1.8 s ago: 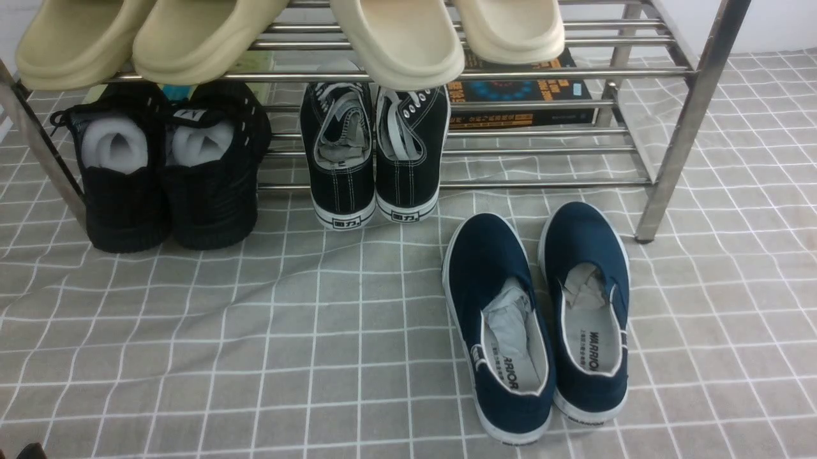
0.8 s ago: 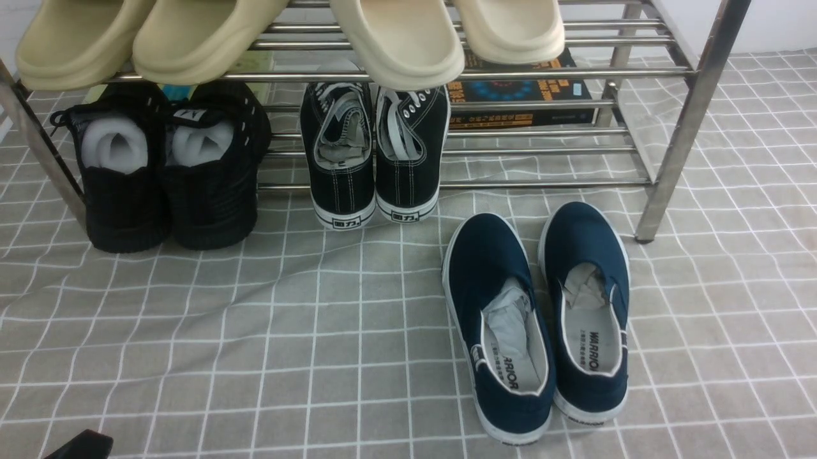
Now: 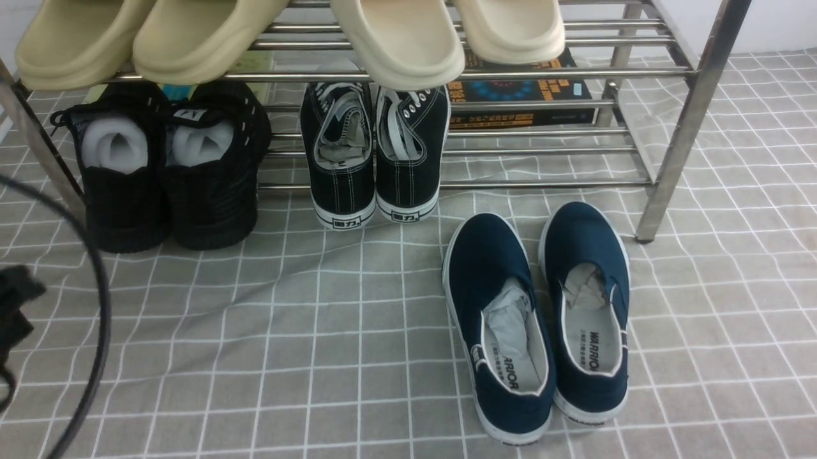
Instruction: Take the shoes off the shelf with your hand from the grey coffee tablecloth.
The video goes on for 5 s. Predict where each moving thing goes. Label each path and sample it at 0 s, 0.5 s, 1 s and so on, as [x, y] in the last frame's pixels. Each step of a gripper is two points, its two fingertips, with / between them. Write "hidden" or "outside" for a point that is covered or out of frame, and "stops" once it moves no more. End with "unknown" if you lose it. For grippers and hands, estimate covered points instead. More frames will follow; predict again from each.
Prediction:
black knit sneaker: [123, 164] [123, 164] [123, 164] [123, 163] [123, 163] [123, 167] [121, 178] [97, 208] [59, 272] [58, 328] [67, 348]
robot's left gripper: [15, 328]/[17, 326] outside/[38, 150] [38, 197]/[76, 168] [57, 199]/[85, 164] [74, 192]/[95, 154] [66, 186]/[84, 148] [92, 243]/[109, 218] [43, 244]/[45, 243] outside [2, 371]/[5, 369] outside/[18, 349]

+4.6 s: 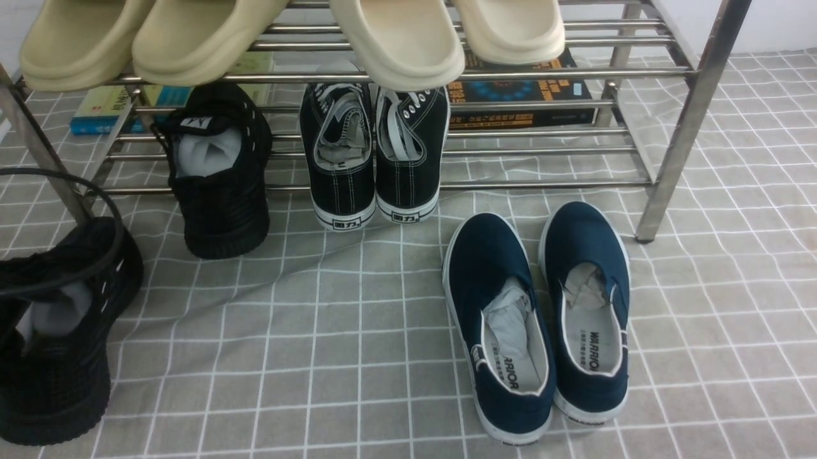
black knit sneaker: [61, 331] [69, 352] stops
black knit sneaker with white tongue label: [220, 168] [220, 168] [220, 168] [220, 168] [220, 168] [213, 182] [200, 239] [187, 296] [183, 331] [186, 340] [186, 342]
robot's left gripper: [5, 367]/[7, 365] outside/[20, 348] [50, 245]/[58, 241] [132, 195]/[163, 169] [171, 206]/[201, 176] [180, 215]/[181, 215] [121, 312]/[122, 312] [130, 360]/[131, 359] [142, 363]/[143, 363] [124, 373]/[143, 365] [75, 324]/[76, 323]

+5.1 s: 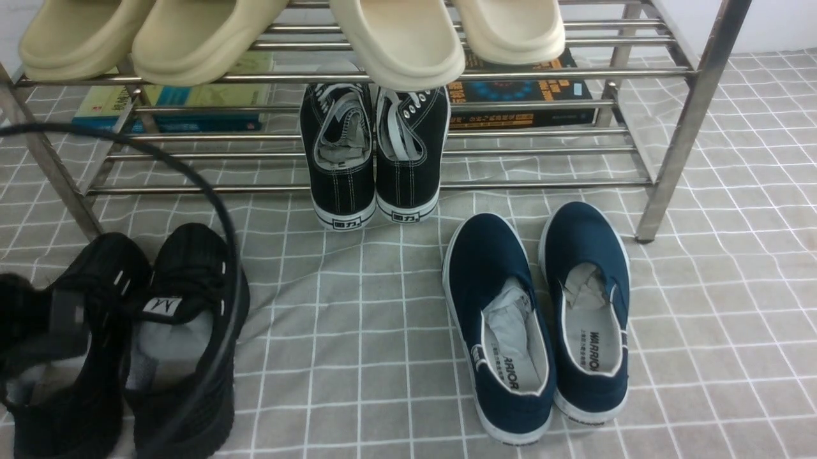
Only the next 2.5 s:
robot's left gripper: [79, 340]/[79, 340] [96, 414]/[96, 414] [41, 418]/[44, 418] outside/[1, 447] outside outside

